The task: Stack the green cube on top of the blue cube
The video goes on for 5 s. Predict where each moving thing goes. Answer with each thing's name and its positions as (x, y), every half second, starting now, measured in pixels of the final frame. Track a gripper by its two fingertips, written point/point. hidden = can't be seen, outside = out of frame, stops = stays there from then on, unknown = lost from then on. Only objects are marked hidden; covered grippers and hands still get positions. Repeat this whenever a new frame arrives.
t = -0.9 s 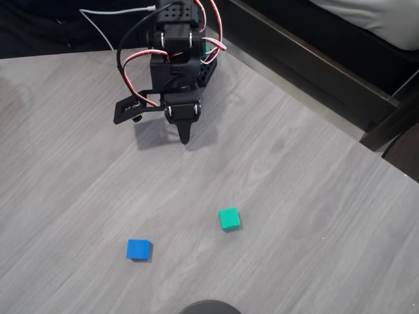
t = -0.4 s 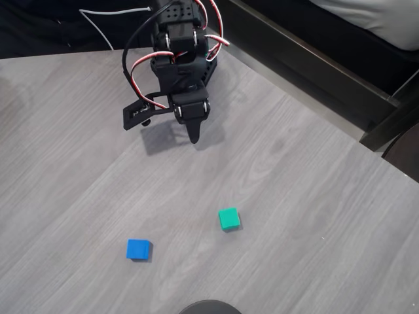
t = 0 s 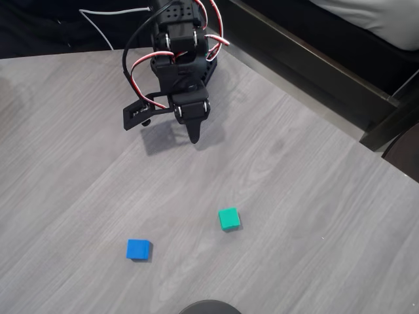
green cube: (229, 219) (229, 219) (229, 219) (229, 219) (229, 219) (229, 219) (215, 222) (178, 228) (142, 235) (130, 239) (135, 242)
gripper: (193, 140)/(193, 140) (186, 141)/(186, 146) (189, 140)/(189, 140) (196, 141)/(196, 141) (219, 187)/(224, 216) (222, 196)/(228, 224) (225, 205)/(229, 226) (210, 216)/(210, 227) (134, 229)/(129, 241) (129, 235)/(124, 247) (133, 237)/(129, 249)

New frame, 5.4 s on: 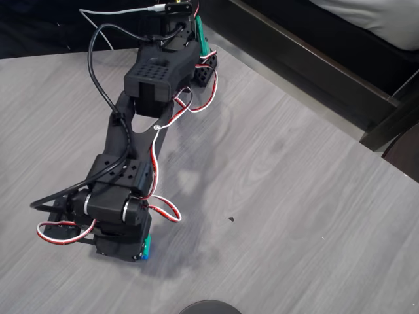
green cube: (139, 245) (137, 245) (135, 248) (133, 250) stops
gripper: (140, 238)/(136, 249) (137, 238)/(134, 250) (137, 240)/(133, 255) (128, 241)/(115, 279) (165, 166)/(161, 203) (179, 127)/(179, 148) (184, 140)/(185, 153) (185, 139)/(185, 139) stops

